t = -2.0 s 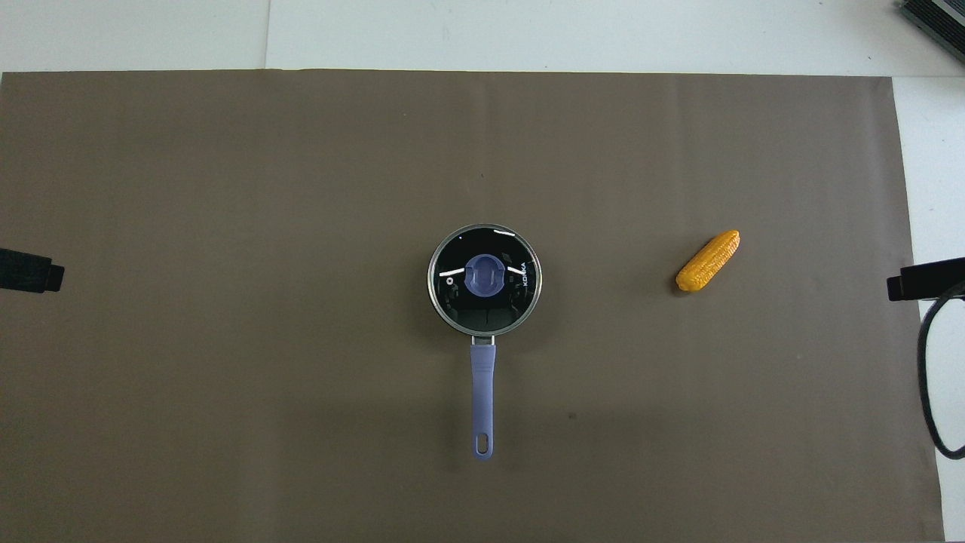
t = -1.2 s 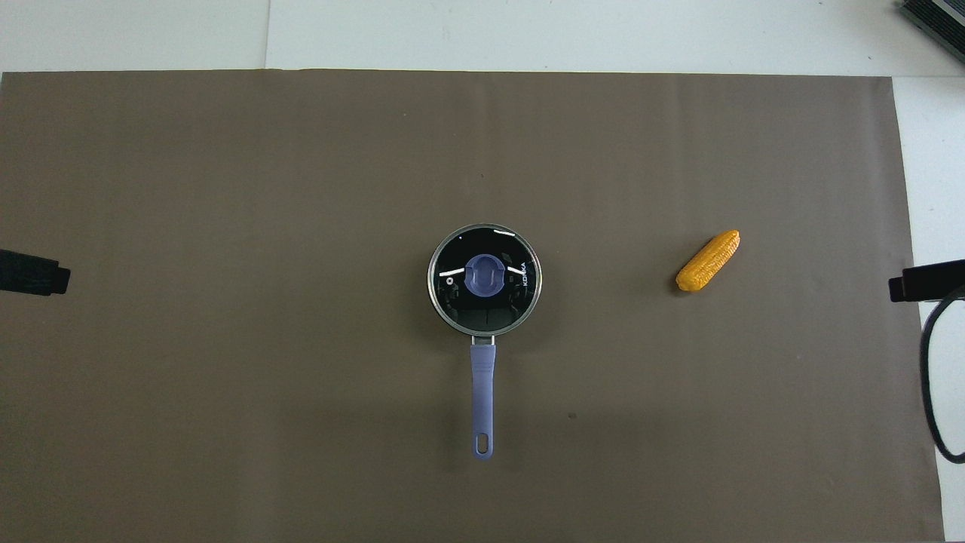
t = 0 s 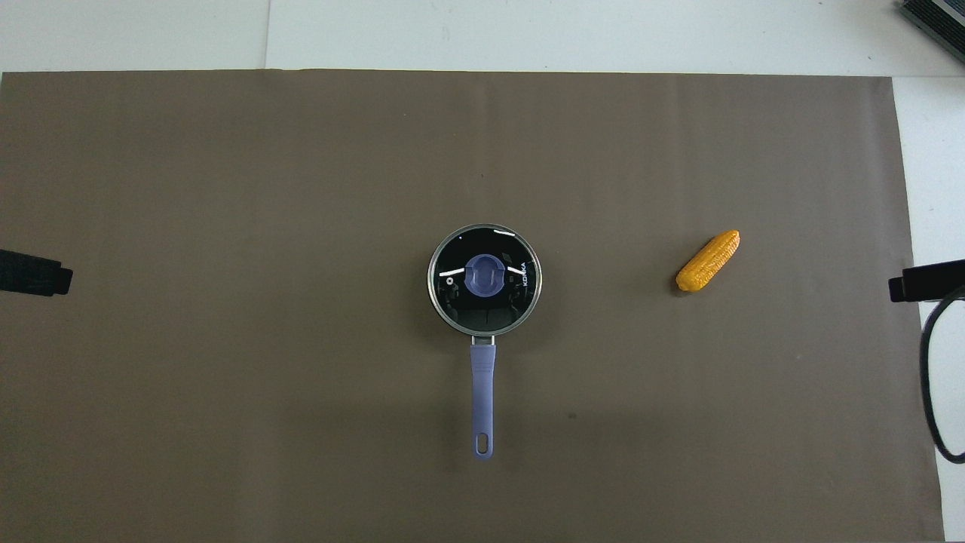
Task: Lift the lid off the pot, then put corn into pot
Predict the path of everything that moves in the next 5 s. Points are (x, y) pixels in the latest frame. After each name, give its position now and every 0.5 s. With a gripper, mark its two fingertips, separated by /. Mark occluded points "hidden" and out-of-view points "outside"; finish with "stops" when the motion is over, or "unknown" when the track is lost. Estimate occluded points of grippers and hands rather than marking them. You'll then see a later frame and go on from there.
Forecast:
robot's left gripper: (56, 280)/outside (57, 280)/outside (79, 278)/outside (178, 267)/(84, 240) (310, 272)/(228, 248) (404, 267)/(329, 250) (471, 268)/(405, 258) (508, 267)/(445, 263) (510, 267)/(450, 266) (509, 268)/(451, 267) (500, 270)/(463, 269)
robot's right gripper: outside/(899, 289) outside/(899, 289) outside/(899, 289) outside/(899, 289) outside/(899, 289) outside/(902, 289) (934, 275)/(847, 270) (828, 265)/(760, 249) (755, 262)/(701, 237) (734, 282)/(687, 253) (730, 284)/(686, 257)

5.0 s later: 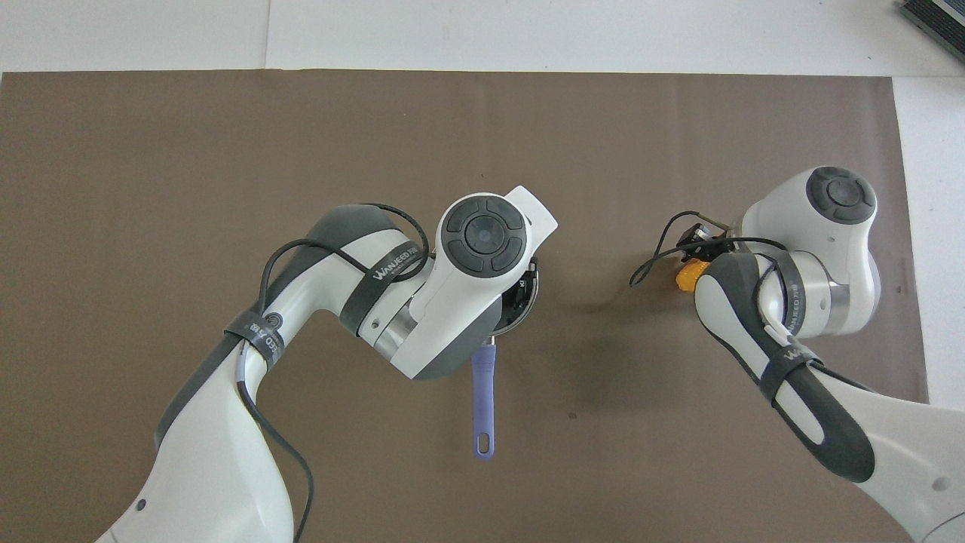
glass lid with blue knob: (482, 279) (482, 276) (461, 273) (393, 264) (290, 244) (218, 240) (190, 251) (193, 259) (197, 266) stops
yellow corn cob: (707, 261) (718, 261) (713, 255) (671, 258) (596, 260) (517, 262) (481, 279) (474, 278) stops
robot's left gripper: (500, 270)/(463, 269) (498, 270)/(461, 269) (486, 270)/(447, 268) (411, 243)/(372, 243) (297, 221)/(260, 218) (222, 230)/(186, 224) (192, 245)/(159, 236) (199, 252)/(167, 242) (204, 262)/(172, 252) (201, 252)/(148, 235) (163, 245)/(99, 224)
robot's right gripper: (729, 284)/(687, 258) (719, 277)/(699, 263) (737, 259)/(717, 243) (680, 273)/(661, 255) (612, 278)/(596, 256) (527, 273)/(511, 249) (488, 295)/(473, 274) (481, 293)/(467, 272) (482, 295)/(467, 275) (482, 296)/(468, 276) (488, 304)/(463, 267)

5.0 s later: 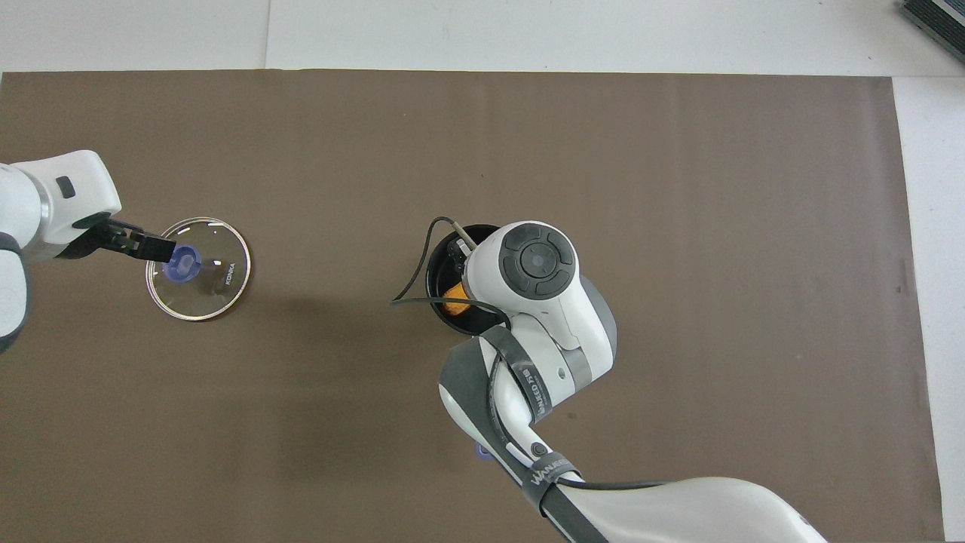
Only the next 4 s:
robot's left gripper: (167, 245)/(104, 223) (120, 239)/(40, 218) (83, 253)/outside (86, 262)/outside (92, 265)/(1, 239) (65, 278)/outside (64, 285)/outside (61, 288)/outside (52, 288)/outside
robot's right gripper: (487, 302)/(464, 269) (503, 286)/(467, 239) (636, 260)/(584, 216) (789, 253)/(721, 227) (898, 264)/(824, 259) (960, 263)/(879, 267) (955, 273)/(872, 274) outside/(916, 291) outside/(911, 295)

